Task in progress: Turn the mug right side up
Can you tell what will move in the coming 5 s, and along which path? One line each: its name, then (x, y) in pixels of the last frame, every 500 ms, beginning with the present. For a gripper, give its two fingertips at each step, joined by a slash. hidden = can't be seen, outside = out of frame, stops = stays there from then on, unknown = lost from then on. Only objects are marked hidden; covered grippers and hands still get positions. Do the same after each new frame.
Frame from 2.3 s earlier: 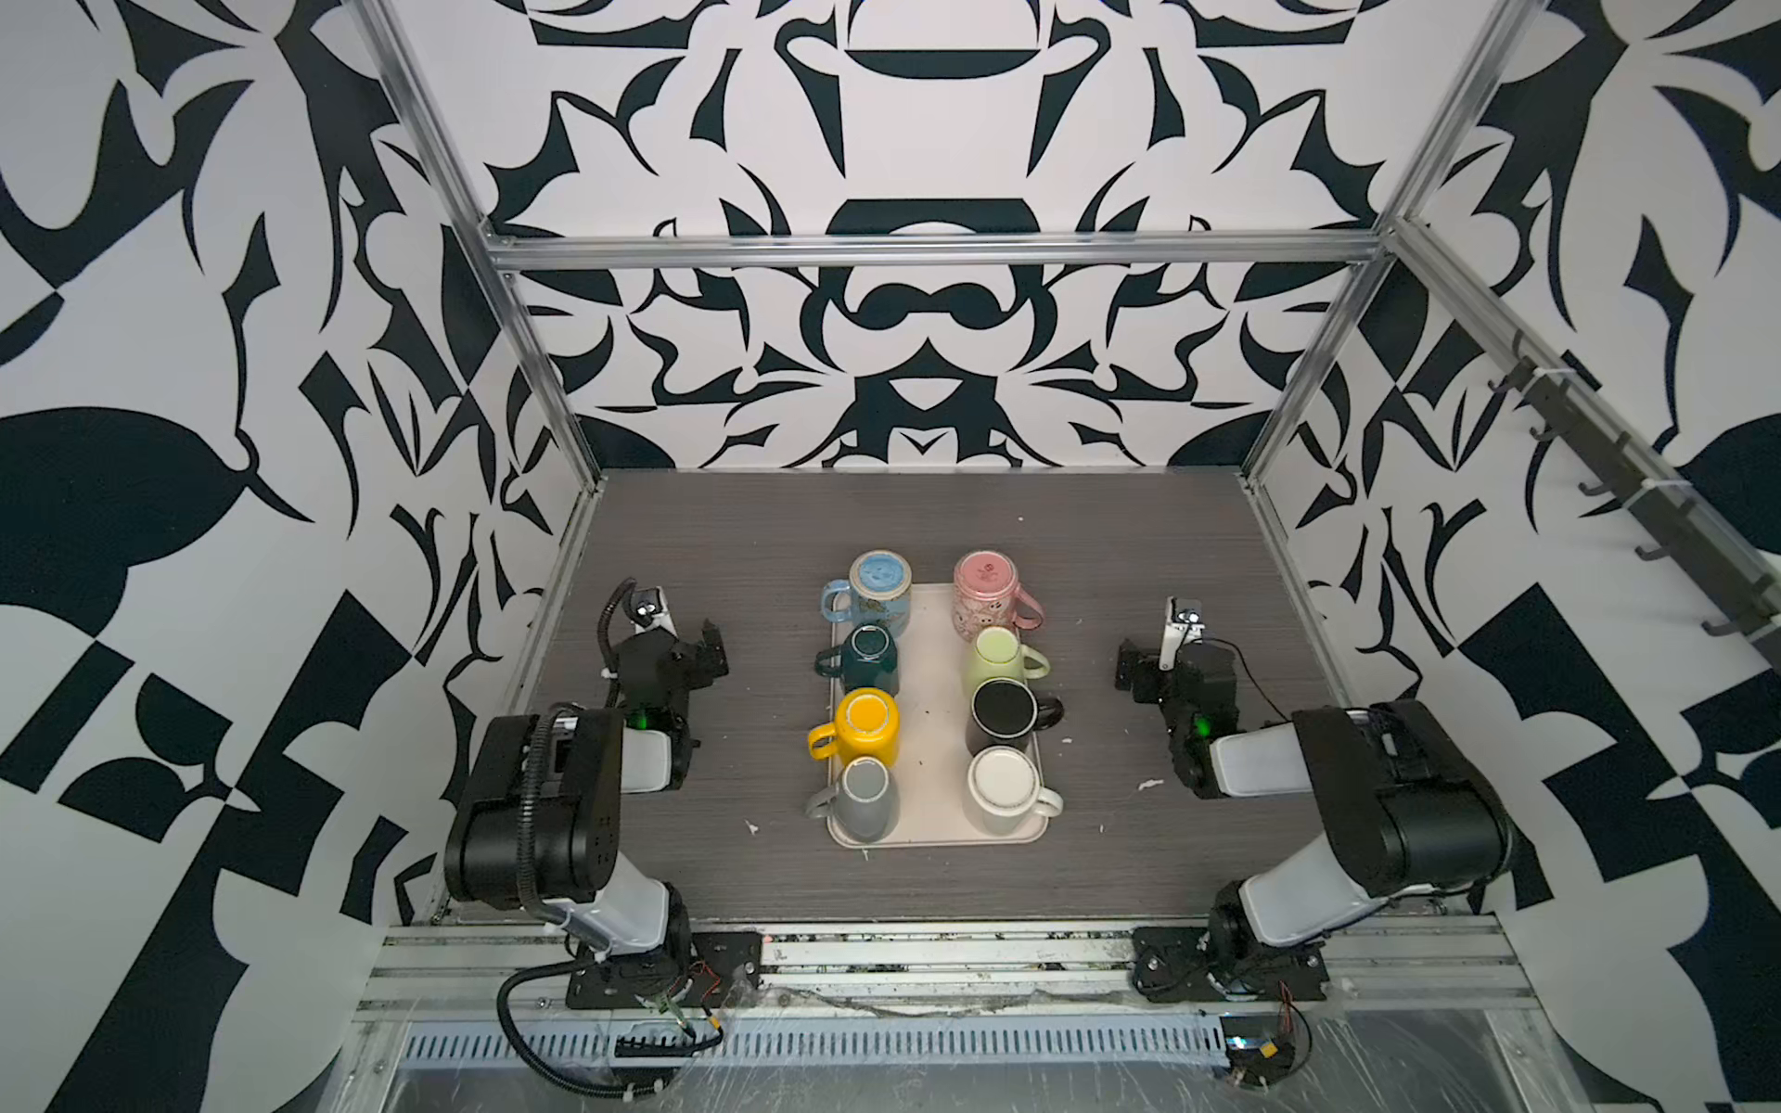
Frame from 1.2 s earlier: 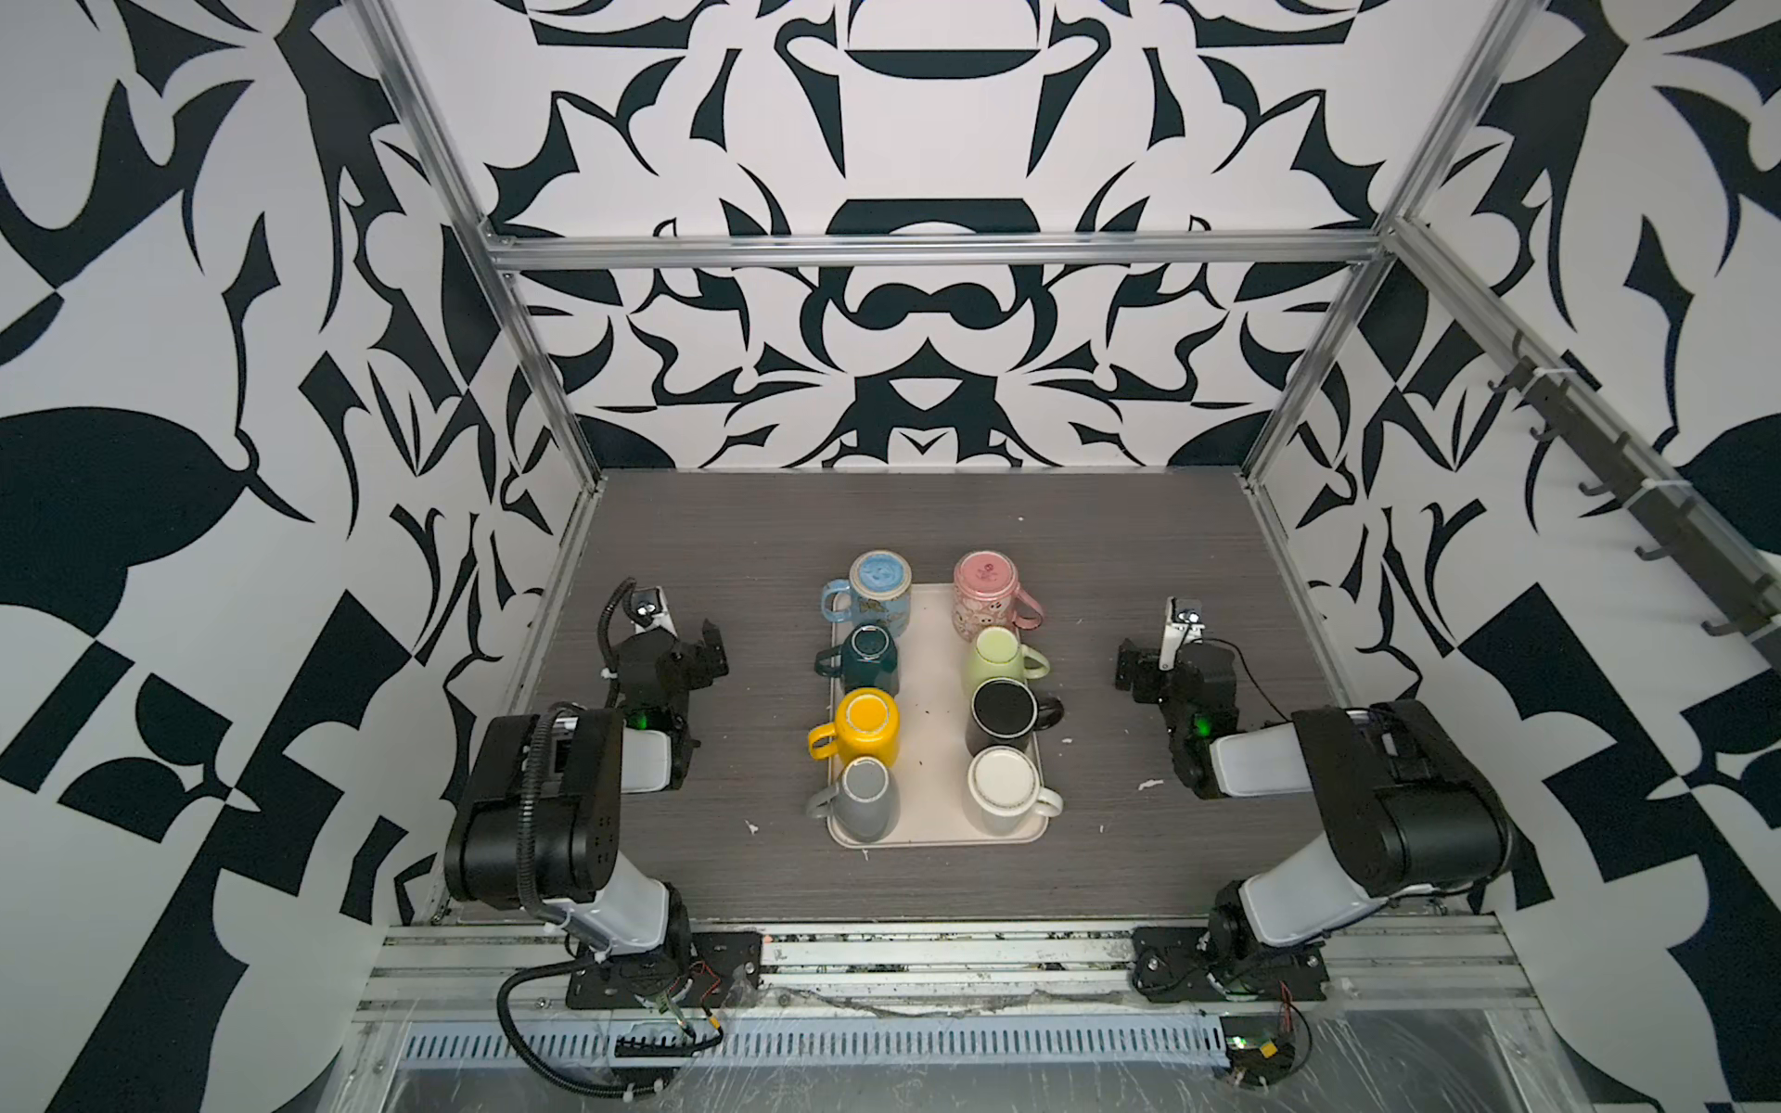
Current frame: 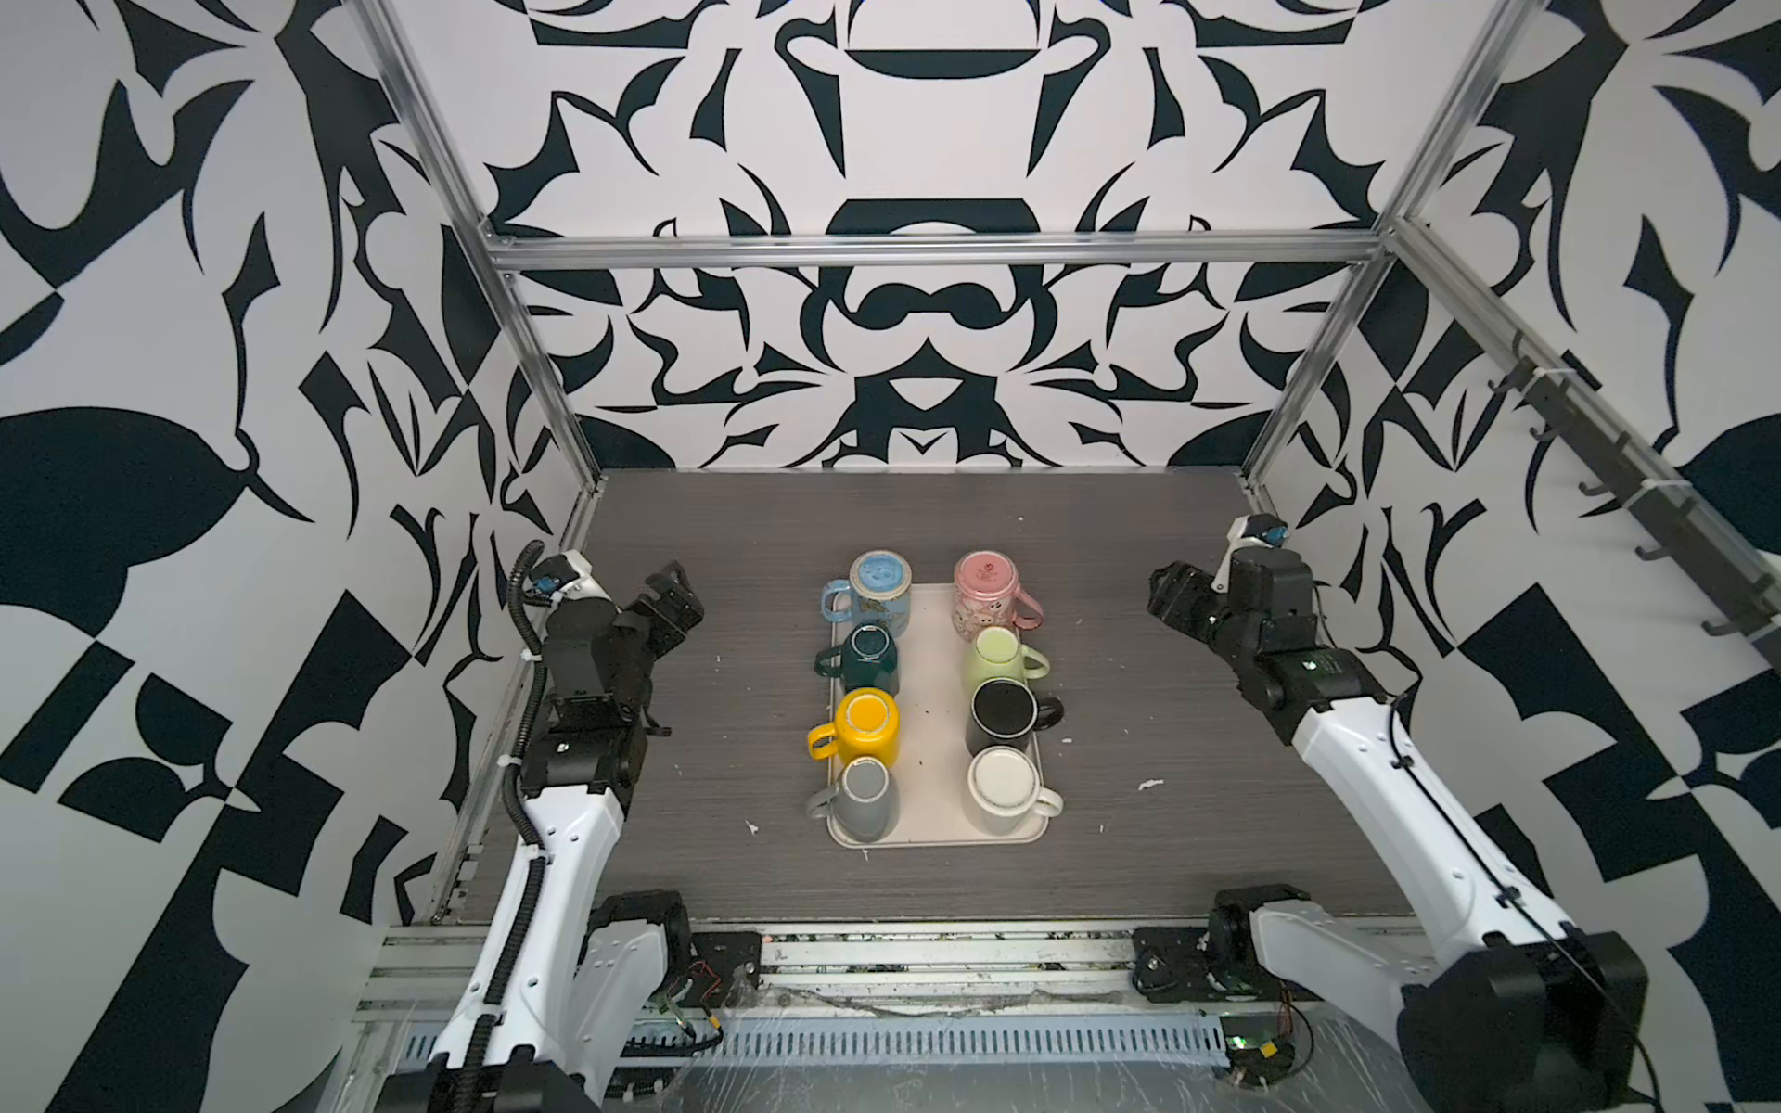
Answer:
robot's left gripper: (619, 608)/(676, 566) (636, 637)/(663, 577) stops
robot's right gripper: (1156, 574)/(1200, 597) (1092, 597)/(1100, 616) (1049, 593)/(1048, 610) (1033, 591)/(1031, 612) (1029, 583)/(1025, 604) (1024, 581)/(1021, 603) (1022, 579)/(1019, 598) (1019, 579)/(1017, 590) (1010, 575)/(1009, 578) (999, 572)/(998, 573) (991, 561)/(990, 562)

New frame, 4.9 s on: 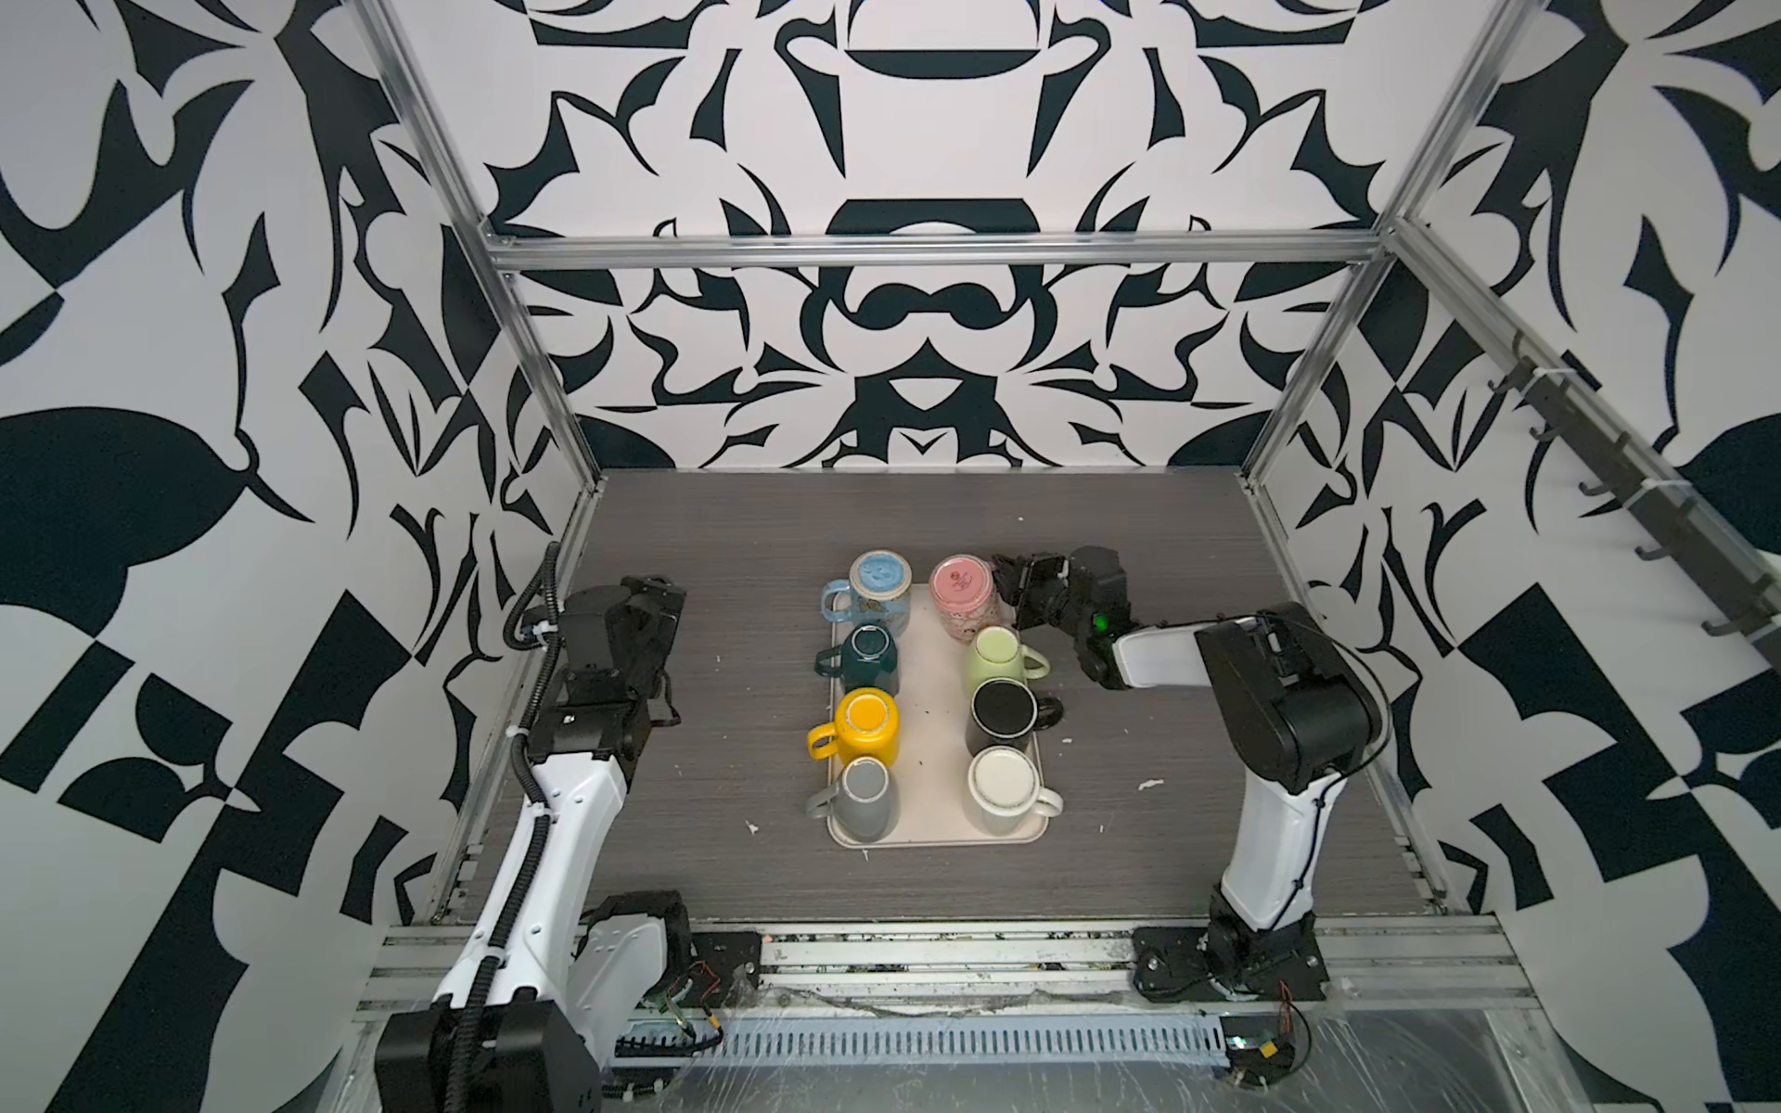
pink mug: (968, 595) (971, 593) (978, 570) (970, 561) (958, 559) (951, 554) (943, 548) (932, 556) (957, 527) stops
robot's left gripper: (643, 644)/(661, 578) (641, 641)/(659, 576) (646, 639)/(665, 577) (656, 619)/(677, 561) (667, 593)/(690, 540) (689, 559)/(712, 515) (741, 517)/(770, 481) (791, 451)/(821, 430) (832, 431)/(861, 428) (866, 485)/(898, 492) (876, 508)/(910, 520)
robot's right gripper: (992, 563)/(992, 564) (992, 556)/(992, 557) (994, 524)/(994, 525) (973, 519)/(973, 519) (962, 527)/(962, 527) (944, 524)/(945, 524) (930, 531)/(930, 531) (909, 558)/(910, 557) stops

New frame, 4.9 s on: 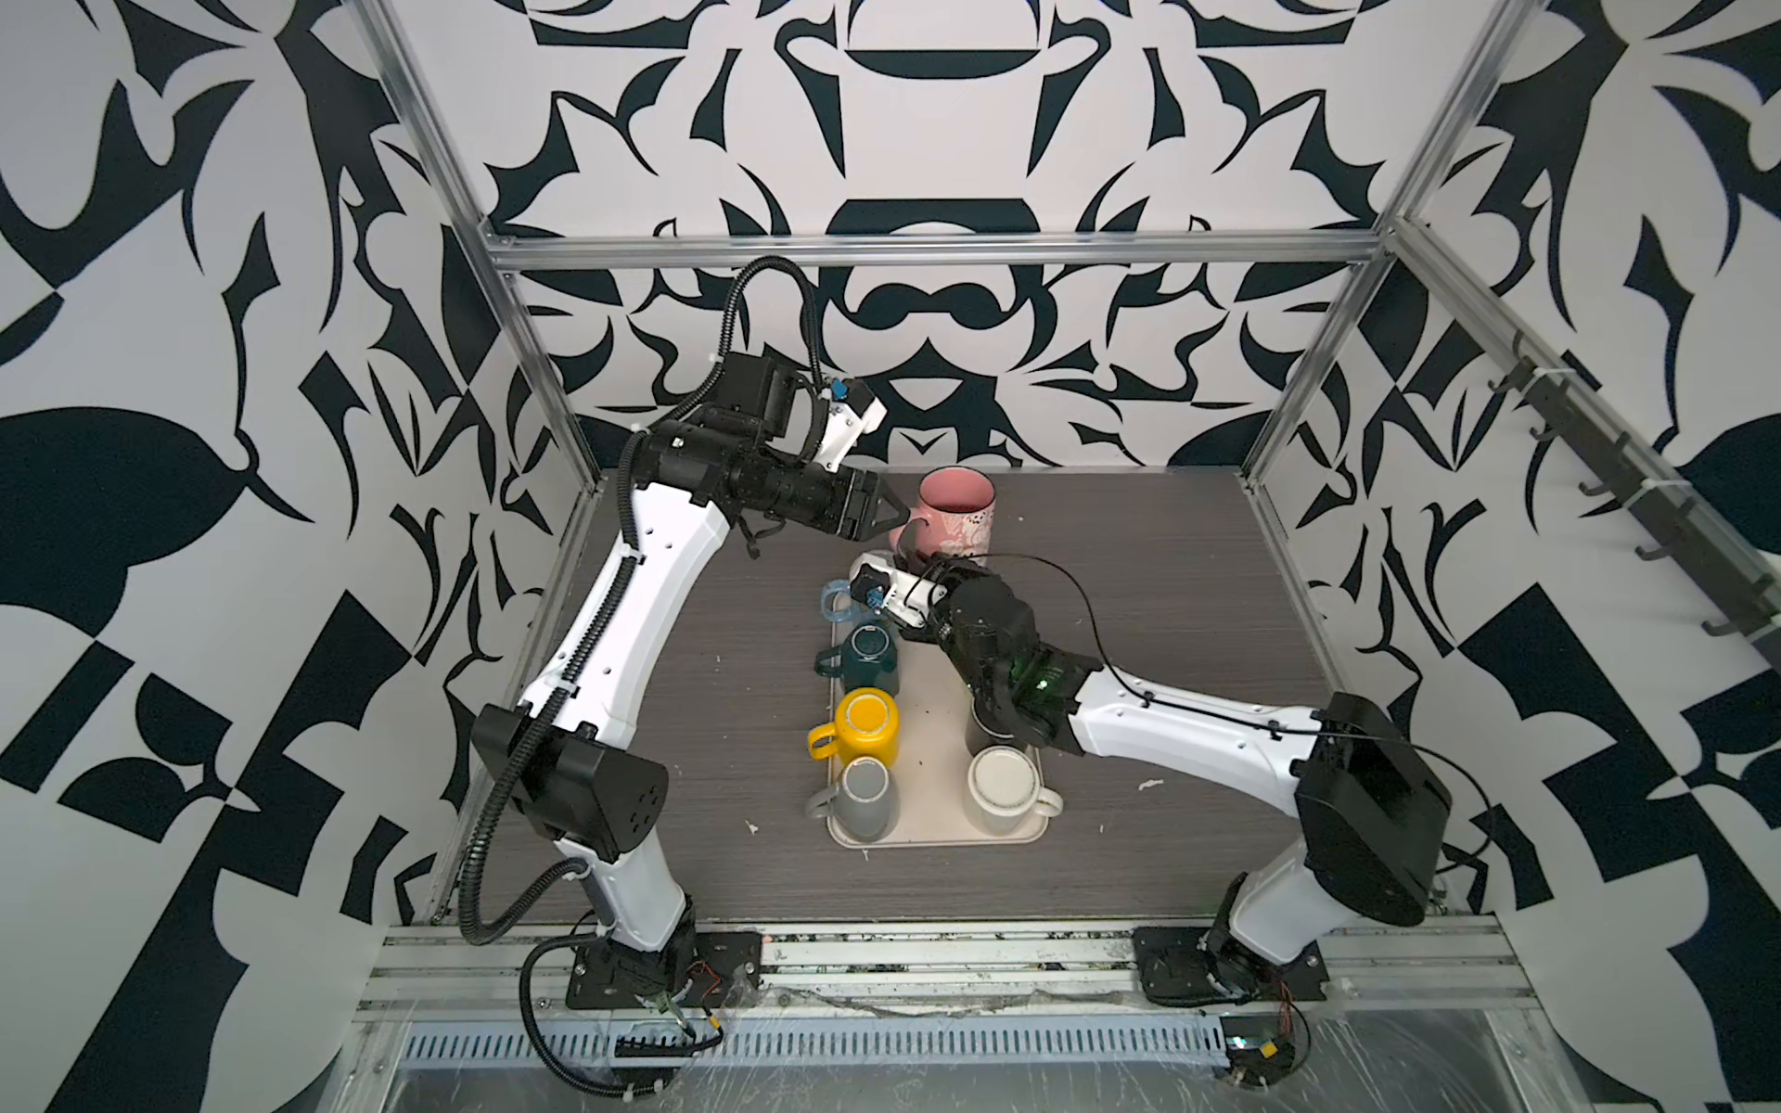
pink mug: (952, 515) (947, 518) (936, 520) (927, 518) (931, 520) (909, 504) (880, 483) (805, 483) (776, 499) (770, 514) (765, 518)
robot's left gripper: (874, 508)/(908, 519) (888, 524)/(914, 532) (894, 531)/(912, 537) (897, 536)/(908, 540) (903, 535)/(915, 538) (896, 537)/(908, 540) (870, 496)/(883, 498) (786, 494)/(800, 496) (760, 513)/(773, 514) (756, 529)/(768, 528) (756, 530)/(767, 529)
robot's right gripper: (908, 550)/(909, 549) (902, 553)/(902, 552) (895, 557)/(896, 556) (897, 560)/(898, 559) (901, 560)/(905, 554) (913, 549)/(932, 527) (965, 549)/(1007, 525) (979, 589)/(1029, 569) (977, 595)/(1026, 582) stops

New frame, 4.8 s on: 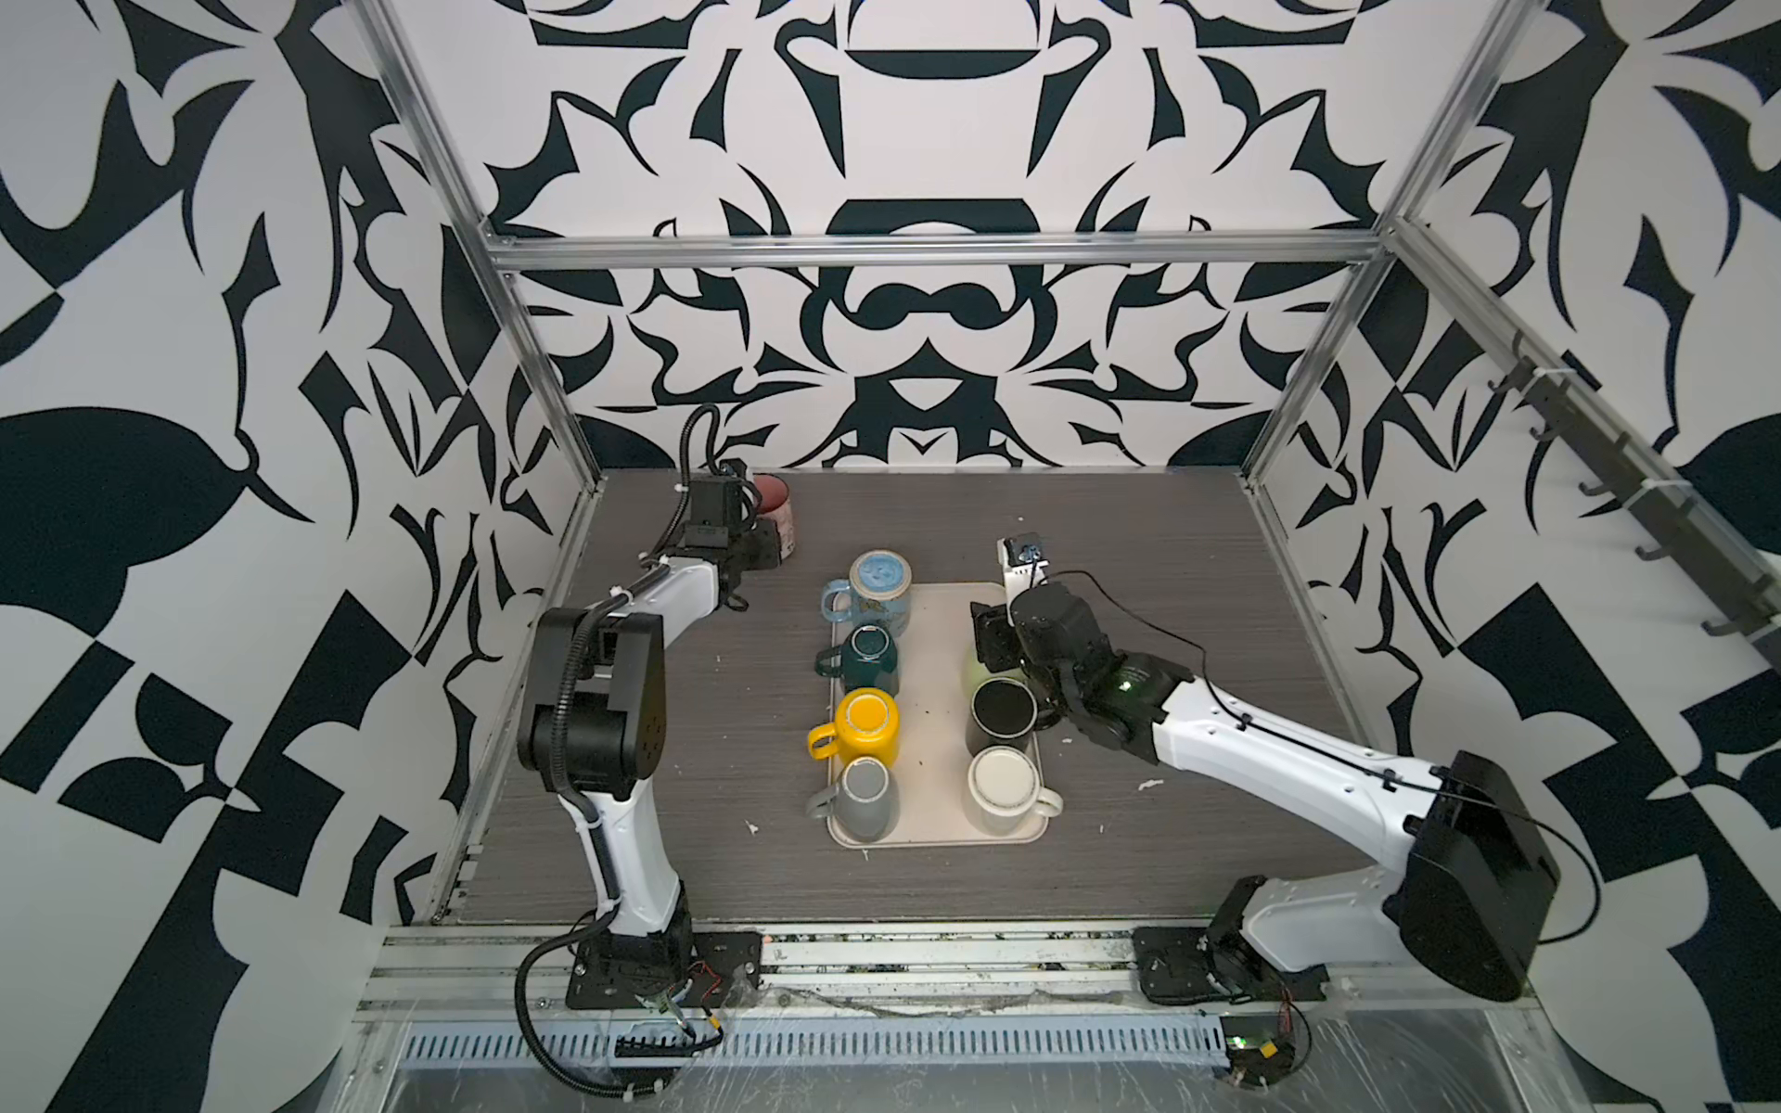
robot's left gripper: (755, 532)/(766, 531) (744, 524)/(782, 521) (724, 500)/(772, 493) (731, 547)/(758, 510) (755, 585)/(752, 544) (807, 600)/(798, 564) (821, 605)/(811, 568) (835, 602)/(825, 565) (839, 600)/(831, 566) (847, 598)/(843, 578) (856, 593)/(854, 579)
robot's right gripper: (974, 605)/(1022, 594) (972, 606)/(1020, 596) (969, 613)/(1017, 603) (972, 611)/(1021, 604) (979, 608)/(1028, 602) (987, 606)/(1037, 602) (995, 601)/(1044, 598) (1009, 603)/(1057, 602) (1020, 602)/(1068, 603) stops

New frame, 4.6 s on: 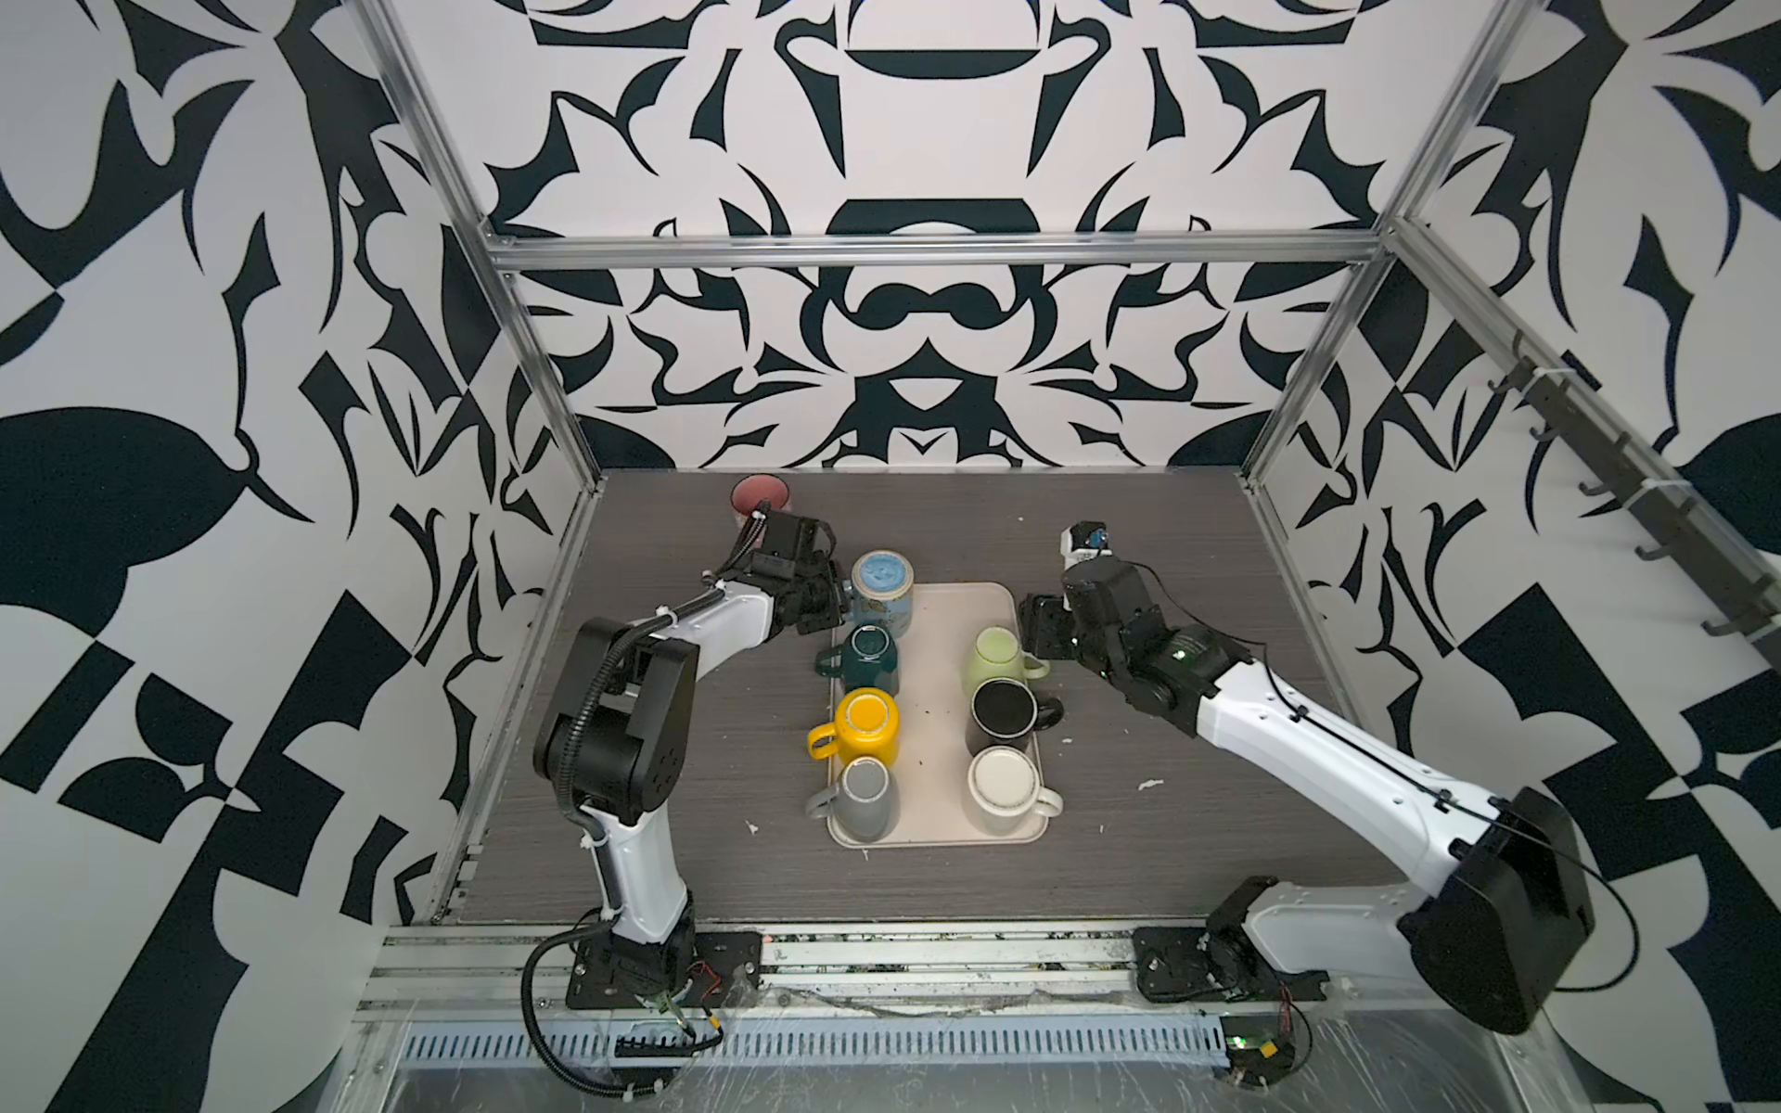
light blue mug with yellow inside: (879, 590) (894, 587) (909, 585) (911, 572) (908, 566) (896, 561) (887, 549) (880, 531) (895, 518) (913, 522) (916, 525)
robot's left gripper: (850, 598)/(846, 581) (858, 591)/(855, 577) (876, 573)/(874, 559) (892, 540)/(890, 527) (896, 532)/(897, 520) (899, 511)/(901, 503) (912, 510)/(917, 504) (937, 517)/(945, 520) (950, 561)/(956, 568) (954, 578)/(958, 587) (952, 575)/(956, 583)
robot's right gripper: (1024, 606)/(1071, 608) (1025, 606)/(1072, 608) (1028, 606)/(1075, 608) (1032, 603)/(1079, 607) (1034, 600)/(1080, 604) (1032, 605)/(1077, 610) (1024, 600)/(1069, 603) (994, 529)/(1035, 527) (962, 513)/(1000, 506) (945, 539)/(979, 530) (946, 556)/(976, 548)

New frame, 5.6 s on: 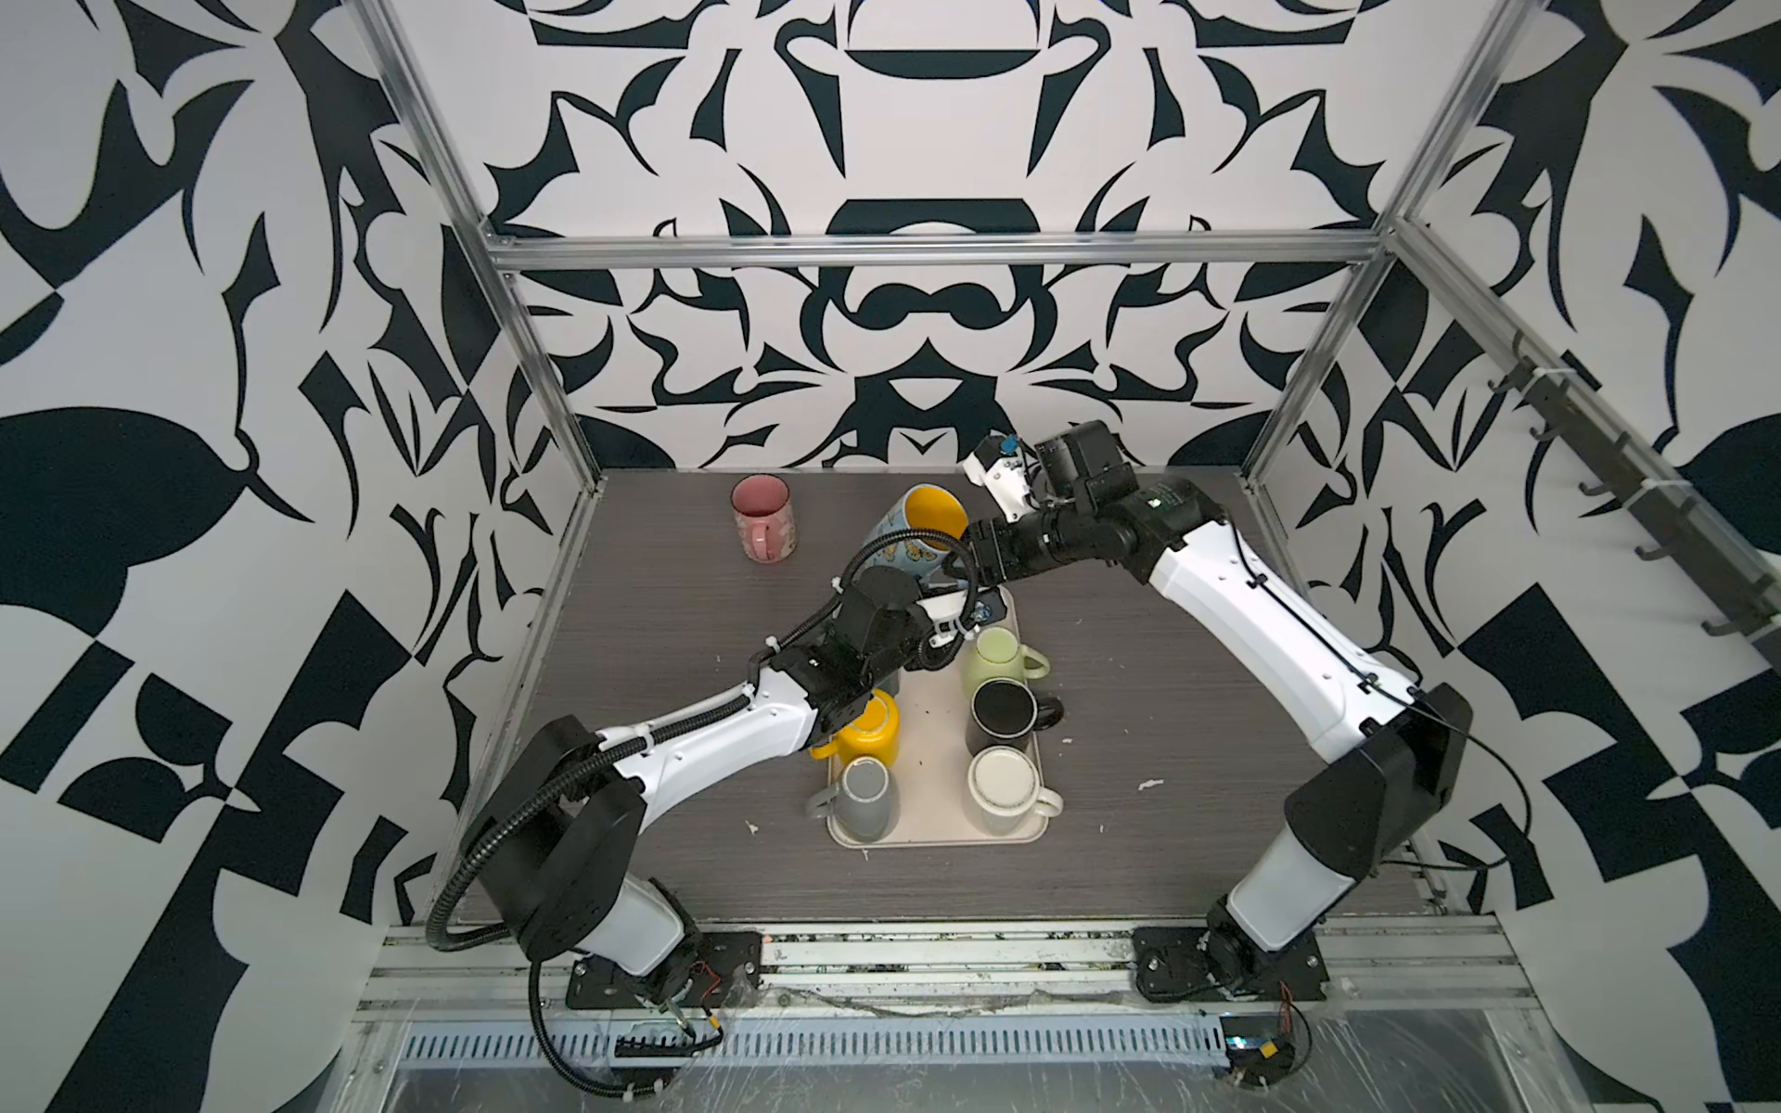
light blue mug with yellow inside: (918, 531) (919, 535) (922, 537) (926, 532) (930, 524) (931, 527) (923, 559) (904, 528) (872, 524) (850, 529) (843, 529)
robot's left gripper: (954, 584)/(958, 592) (955, 592)/(958, 601) (951, 594)/(954, 603) (951, 588)/(955, 597) (955, 555)/(969, 582) (945, 542)/(963, 572) (911, 495)/(939, 522) (864, 490)/(896, 514) (805, 484)/(845, 500) (798, 499)/(838, 514) (795, 511)/(834, 526)
robot's right gripper: (940, 567)/(969, 560) (935, 576)/(962, 570) (951, 580)/(958, 579) (956, 575)/(962, 574) (953, 556)/(960, 555) (951, 540)/(957, 540) (943, 571)/(950, 571) (916, 526)/(922, 526) (877, 530)/(883, 528) (855, 540)/(862, 538) (843, 537)/(849, 535)

